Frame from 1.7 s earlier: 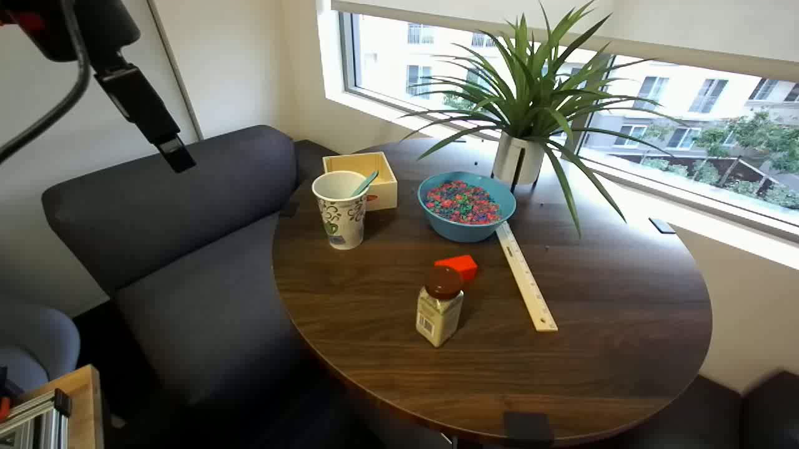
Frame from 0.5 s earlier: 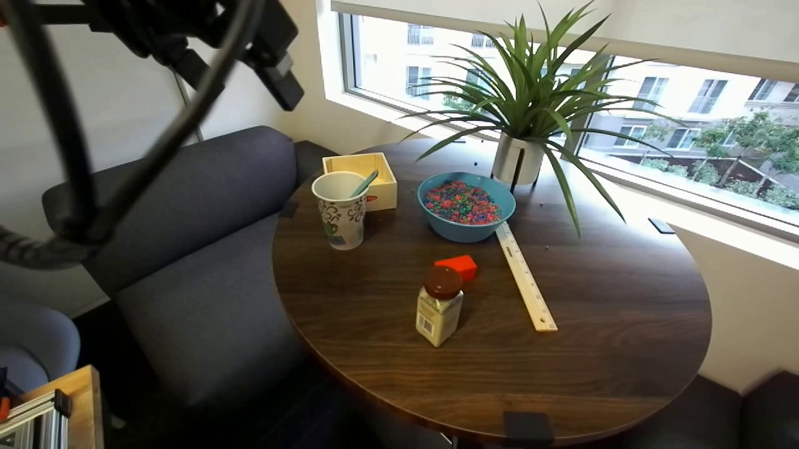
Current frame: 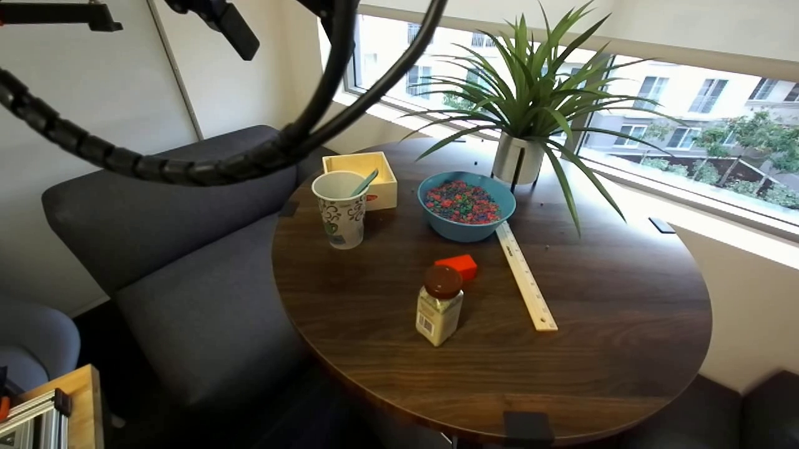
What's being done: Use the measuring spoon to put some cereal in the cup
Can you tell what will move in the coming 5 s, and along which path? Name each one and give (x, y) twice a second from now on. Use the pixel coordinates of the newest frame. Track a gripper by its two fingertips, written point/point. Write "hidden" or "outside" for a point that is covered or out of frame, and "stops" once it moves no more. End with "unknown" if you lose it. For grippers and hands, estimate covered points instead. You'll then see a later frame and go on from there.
gripper: (347, 58)/(258, 57) (334, 82)/(251, 72) (341, 127)/(271, 110) (358, 135)/(292, 119) (388, 175)/(329, 154) (384, 182)/(333, 156) (388, 187)/(341, 160) (378, 180)/(345, 162) (382, 184)/(350, 167) (377, 185)/(360, 176) (380, 179)/(355, 167)

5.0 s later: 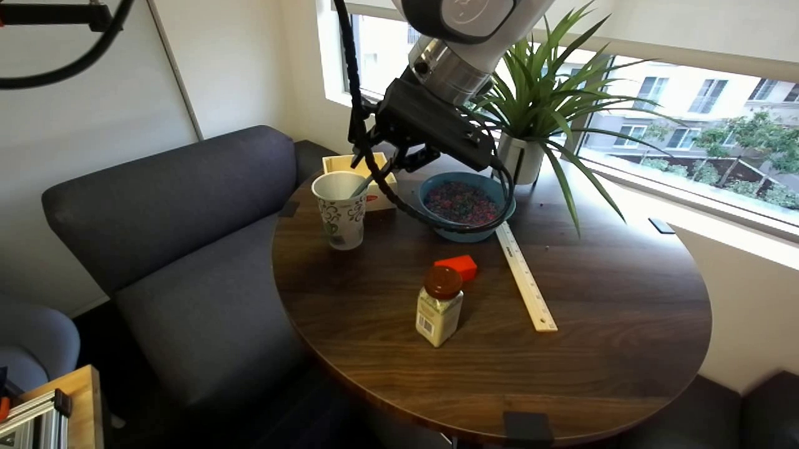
teal measuring spoon: (351, 203) (351, 203) (351, 203) (351, 203) (351, 203) (353, 202) (359, 196) (370, 134) (407, 141) (450, 169) (493, 196)
gripper: (380, 179)/(355, 167) (390, 180)/(364, 170) (388, 185)/(363, 176) (385, 185)/(360, 176) (390, 184)/(360, 174) (381, 185)/(370, 181) (375, 171)/(370, 169) (374, 97)/(368, 95) (450, 81)/(444, 79) (498, 126)/(493, 125) (488, 164)/(483, 163)

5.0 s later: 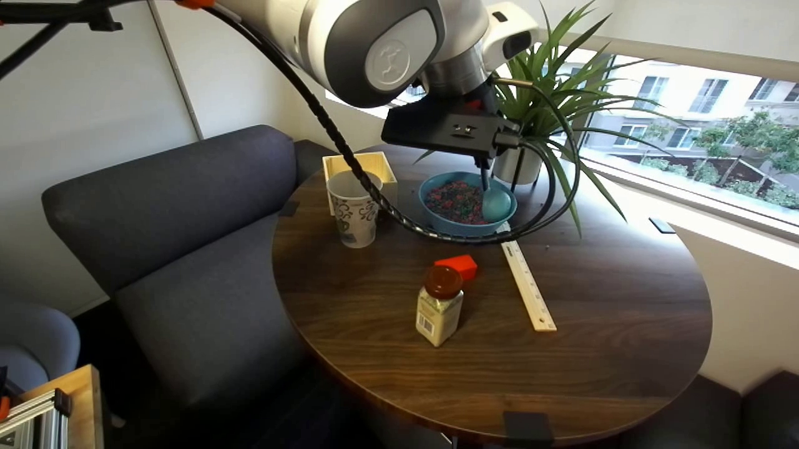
teal measuring spoon: (493, 196) (461, 193) (429, 191) (422, 183) (428, 175) (434, 166) (436, 153) (438, 141) (408, 134) (378, 142) (362, 154)
blue bowl of colorful cereal: (467, 206) (452, 203) (436, 200) stops
gripper: (488, 164)/(483, 163) (446, 180)/(441, 179) (420, 183)/(416, 180) (420, 174)/(417, 169) (428, 160)/(426, 155) (415, 145)/(413, 140) (435, 142)/(434, 137) (446, 138)/(444, 132) (411, 126)/(409, 119) (379, 141)/(377, 135) (369, 152)/(366, 145)

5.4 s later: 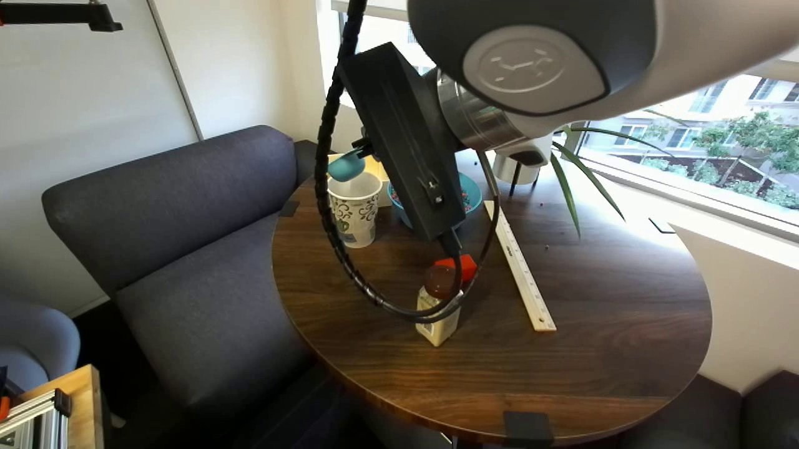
teal measuring spoon: (355, 161) (365, 173) (369, 177) (369, 177) (368, 174) (369, 175) (360, 173) (355, 167) (361, 162) (354, 160) (348, 158)
gripper: (361, 157)/(358, 150) (372, 168)/(369, 162) (375, 173)/(372, 167) (373, 168)/(369, 163) (370, 156)/(365, 152) (371, 161)/(366, 157) (359, 158)/(354, 154) (347, 146)/(342, 144) (354, 141)/(348, 139) (345, 135)/(339, 134) (331, 129)/(325, 128)

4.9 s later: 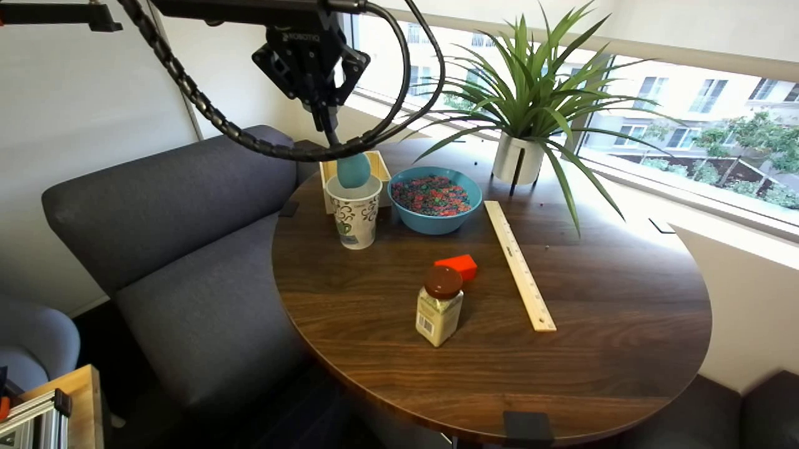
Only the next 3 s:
teal measuring spoon: (347, 158) (352, 152) (353, 150) (378, 109) (416, 130) (429, 164) (427, 180)
gripper: (332, 130)/(326, 129) (333, 124)/(327, 124) (334, 122)/(328, 122) (369, 75)/(363, 73) (412, 115)/(408, 112) (437, 154)/(434, 150) (439, 173)/(432, 162)

